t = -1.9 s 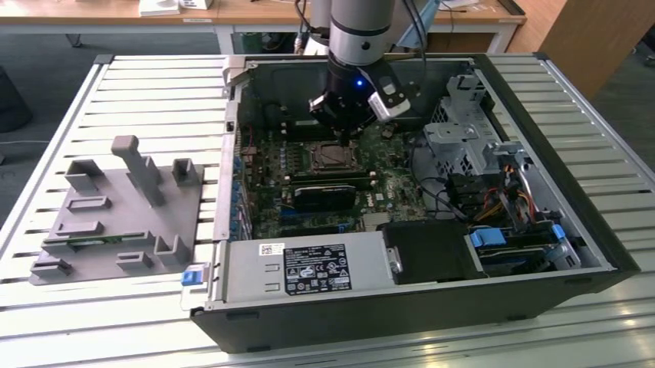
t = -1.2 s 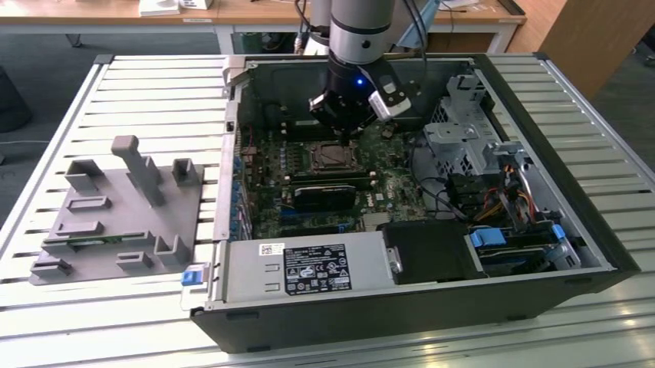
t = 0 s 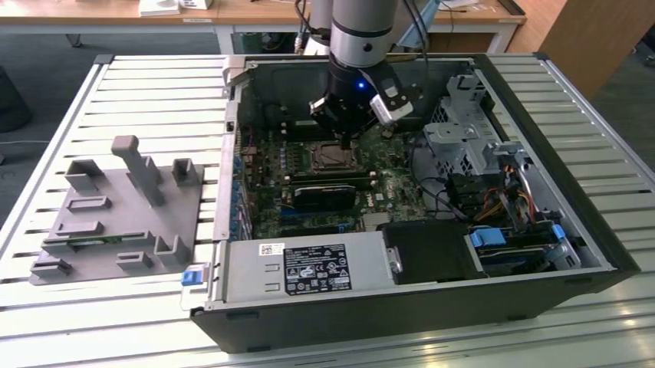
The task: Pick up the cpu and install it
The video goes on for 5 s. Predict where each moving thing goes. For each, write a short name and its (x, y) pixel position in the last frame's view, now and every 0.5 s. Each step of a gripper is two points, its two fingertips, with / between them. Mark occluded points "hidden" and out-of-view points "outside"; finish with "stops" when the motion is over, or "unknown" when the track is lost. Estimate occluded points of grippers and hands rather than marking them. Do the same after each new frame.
gripper: (344, 153)/(343, 153) (344, 156)/(344, 156) (345, 156)/(344, 156) (345, 156)/(344, 156) (345, 158)/(345, 158) (346, 161)/(346, 161) (346, 164)/(346, 164) (346, 165)/(346, 165) (340, 166)/(339, 166) (335, 167)/(335, 167) (332, 169)/(332, 169)

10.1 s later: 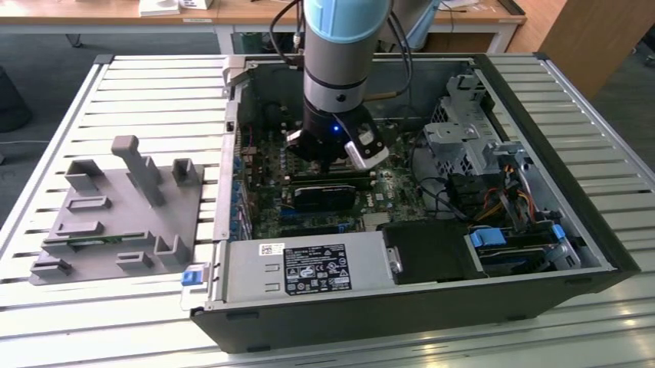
gripper: (323, 176)/(323, 176) (322, 177)/(322, 177) (320, 178)/(319, 178) (317, 179)/(316, 179) (316, 180)/(316, 180) (316, 180)/(315, 180) (315, 180)/(315, 180) stops

